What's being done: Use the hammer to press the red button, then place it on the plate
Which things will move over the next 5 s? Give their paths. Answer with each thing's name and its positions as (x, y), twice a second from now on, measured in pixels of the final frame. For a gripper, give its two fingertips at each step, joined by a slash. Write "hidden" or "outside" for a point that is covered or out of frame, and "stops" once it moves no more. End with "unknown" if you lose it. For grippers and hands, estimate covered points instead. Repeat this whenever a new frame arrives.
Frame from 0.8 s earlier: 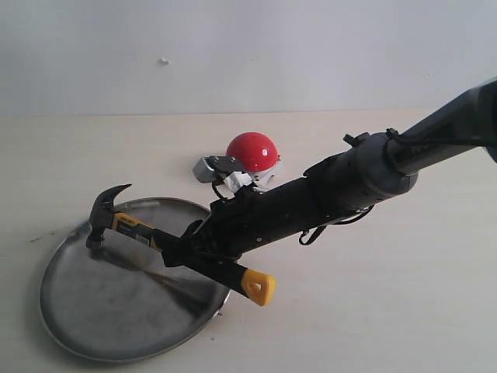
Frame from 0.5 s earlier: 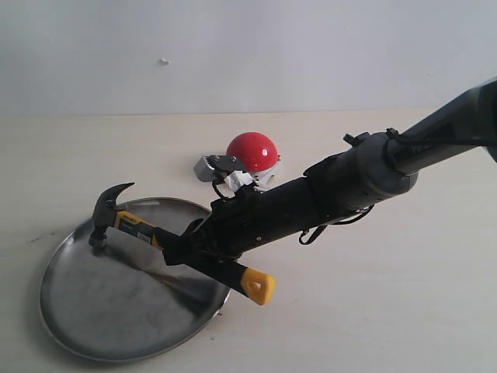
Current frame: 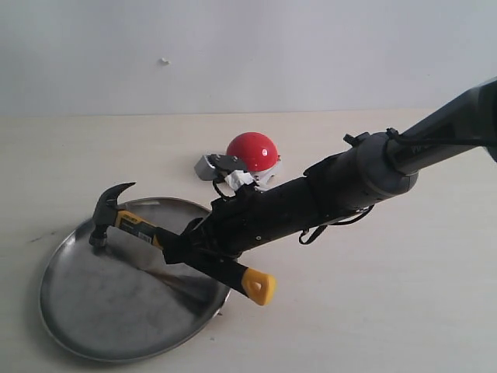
black and yellow claw hammer: (181, 249) (178, 260) (174, 271) (173, 275) stops
robot's right gripper: (162, 257)/(177, 254) (159, 243)/(185, 238) (197, 130)/(204, 128) (313, 114)/(313, 114) (376, 87)/(377, 87) (380, 83)/(380, 83) outside outside outside outside outside

